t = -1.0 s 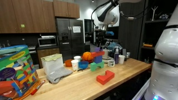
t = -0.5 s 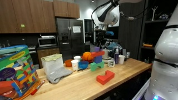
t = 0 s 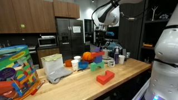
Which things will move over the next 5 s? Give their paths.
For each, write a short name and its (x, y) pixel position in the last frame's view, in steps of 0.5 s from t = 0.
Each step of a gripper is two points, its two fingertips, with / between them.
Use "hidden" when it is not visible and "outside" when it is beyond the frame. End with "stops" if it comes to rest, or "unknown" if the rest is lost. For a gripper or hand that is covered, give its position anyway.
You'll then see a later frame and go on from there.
gripper: (98, 49)/(101, 50) (98, 49)/(101, 50) (98, 49)/(101, 50) (98, 49)/(101, 50) (98, 49)/(101, 50) (97, 48)/(102, 50) (96, 47)/(102, 49) (94, 43)/(99, 45) (96, 45)/(103, 47) (99, 52)/(108, 55) (97, 51)/(104, 55)

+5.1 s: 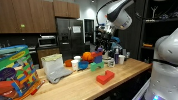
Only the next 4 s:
gripper: (96, 51)/(103, 55) (94, 53)/(100, 56) (95, 55)/(102, 59) (97, 54)/(104, 58) (102, 56)/(111, 59) (103, 51)/(110, 54) (107, 48)/(113, 51) (108, 46)/(114, 50) (108, 46)/(114, 50)

